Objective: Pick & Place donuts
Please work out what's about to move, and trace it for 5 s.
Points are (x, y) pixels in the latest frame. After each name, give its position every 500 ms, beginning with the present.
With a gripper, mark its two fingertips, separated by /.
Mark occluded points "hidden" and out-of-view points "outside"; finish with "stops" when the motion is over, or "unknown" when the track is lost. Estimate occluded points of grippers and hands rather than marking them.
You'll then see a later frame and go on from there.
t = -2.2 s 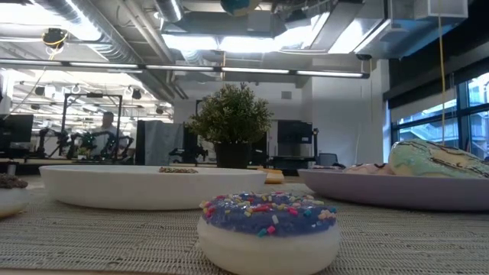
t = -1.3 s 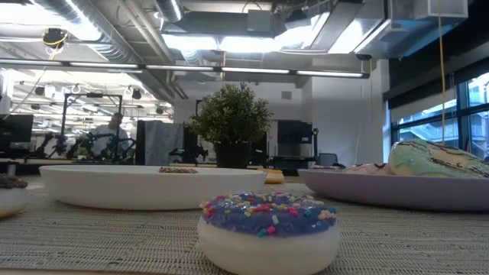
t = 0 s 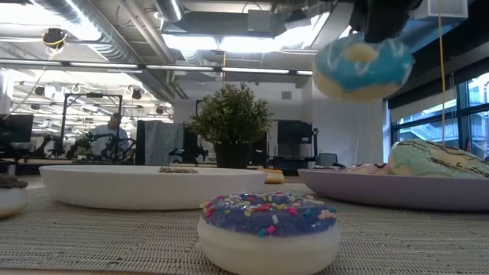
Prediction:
blue donut with white drizzle: (363, 66) (364, 132) (363, 143) (362, 151) stops
small chocolate-topped donut: (0, 196) (0, 196) (0, 196) (0, 196) (0, 196) (0, 196) (0, 196) (0, 196) (1, 196) (6, 197) (15, 197)
robot's left gripper: outside outside outside outside outside outside (119, 22)/outside outside outside outside outside
robot's right gripper: (370, 50)/(370, 51) (370, 104)/(370, 105) (367, 131)/(365, 132) (364, 130)/(359, 137) (357, 110)/(354, 118) (333, 57)/(332, 65) (325, 58)/(325, 65) stops

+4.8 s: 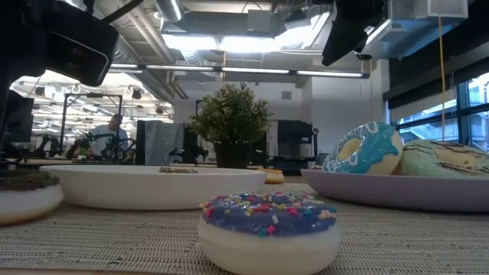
small chocolate-topped donut: (14, 197) (16, 198) (13, 196) (47, 175) (109, 141) (121, 152) (121, 167) (122, 170) (123, 174) stops
robot's left gripper: outside (4, 192)/(11, 181) outside outside (110, 134)/(110, 134) (128, 156)/(129, 155) (120, 167)/(121, 166) (119, 167)/(121, 166) (116, 167)/(125, 164) (145, 103)/(151, 93) outside
robot's right gripper: (326, 59)/(325, 65) (326, 59)/(325, 65) (326, 59)/(325, 65) (326, 59)/(325, 65) (324, 60)/(324, 65) (324, 60)/(324, 66) (324, 60)/(324, 66) (324, 60)/(324, 66) (324, 60)/(324, 66) (330, 58)/(332, 62) (332, 94)/(336, 96)

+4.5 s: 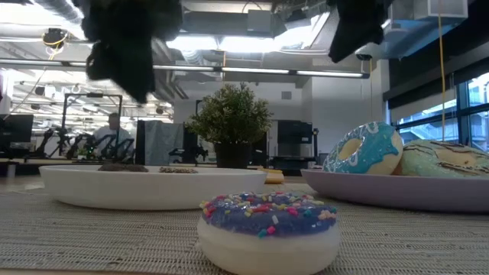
large chocolate-glazed donut: (327, 173) (327, 173) (327, 173) (329, 168) (333, 158) (338, 147) (353, 135) (384, 122) (407, 145) (412, 145) (417, 147)
robot's left gripper: (145, 103)/(151, 93) outside (191, 17)/(191, 3) (190, 20)/(189, 6) stops
robot's right gripper: (330, 58)/(332, 62) (332, 94)/(336, 96) (321, 126)/(331, 128) (329, 162)/(340, 161) (327, 175)/(336, 175) (334, 172)/(335, 172) (342, 116)/(343, 117) (374, 108)/(375, 110) (401, 155)/(401, 156) (407, 159)/(407, 162) (414, 150)/(412, 158)

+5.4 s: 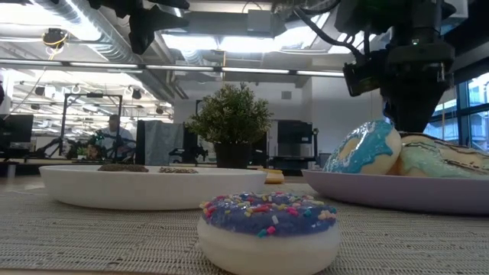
small orange-iced donut: (270, 176) (270, 176) (270, 176) (270, 176) (270, 176) (270, 176) (269, 176) (261, 165) (240, 143) (222, 133) (217, 167)
robot's left gripper: (188, 24)/(189, 9) (189, 26)/(189, 11) (222, 69)/(224, 58) (259, 105)/(261, 96) (269, 130)/(270, 127) (267, 158)/(269, 161) (271, 176)/(272, 181) (269, 176)/(269, 176) (251, 107)/(250, 107) (222, 138)/(221, 138) (218, 168)/(216, 169)
robot's right gripper: (406, 150)/(404, 156) (400, 131)/(397, 140) (368, 54)/(370, 68) (385, 59)/(391, 73) (391, 80)/(397, 91) (382, 80)/(391, 90) (378, 77)/(388, 89) (379, 77)/(389, 89) (382, 79)/(389, 89) (379, 75)/(384, 86) (376, 72)/(382, 84)

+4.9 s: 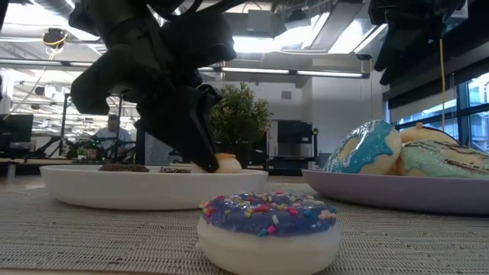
small orange-iced donut: (217, 167) (219, 167) (221, 175) (221, 176) (222, 176) hidden hidden hidden hidden hidden hidden
purple donut with sprinkles: (268, 234) (268, 234) (268, 234) (268, 234) (268, 234) (268, 234) (268, 234) (274, 236) (281, 240) (280, 240) (232, 210)
robot's left gripper: (218, 168)/(216, 169) (220, 168)/(217, 170) (223, 167)/(214, 171) (246, 26)/(241, 3) outside (293, 54)/outside (267, 177)/(227, 193) (281, 203)/(245, 230) (288, 234)/(258, 270) (288, 231)/(267, 259) (280, 222)/(274, 228)
robot's right gripper: (376, 72)/(382, 84) (377, 72)/(382, 84) (377, 72)/(382, 84) (377, 72)/(382, 84) (373, 69)/(376, 81) (362, 58)/(368, 74) (362, 59)/(368, 75) (363, 59)/(368, 75) (364, 61)/(370, 76) stops

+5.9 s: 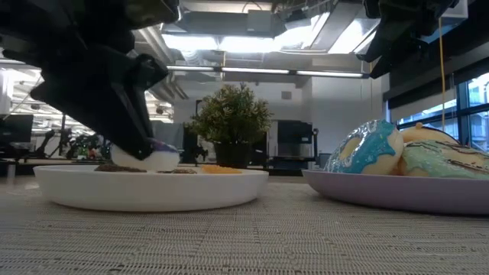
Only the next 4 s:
purple donut with sprinkles: (145, 156) (149, 166) (153, 175) (157, 183) (159, 184) stops
robot's left gripper: (151, 154)/(148, 154) (162, 178)/(160, 179) (167, 180)/(165, 181) (163, 182)/(159, 184) (166, 180)/(155, 186) (166, 180)/(148, 189) (169, 157)/(153, 162) (200, 25)/(206, 6) outside
robot's right gripper: (366, 63)/(372, 77) (364, 64)/(370, 77) (364, 64)/(370, 77) (364, 64)/(370, 77) (365, 64)/(370, 77) (365, 64)/(370, 77) (364, 64)/(370, 77) (364, 63)/(368, 76) (354, 13)/(353, 31)

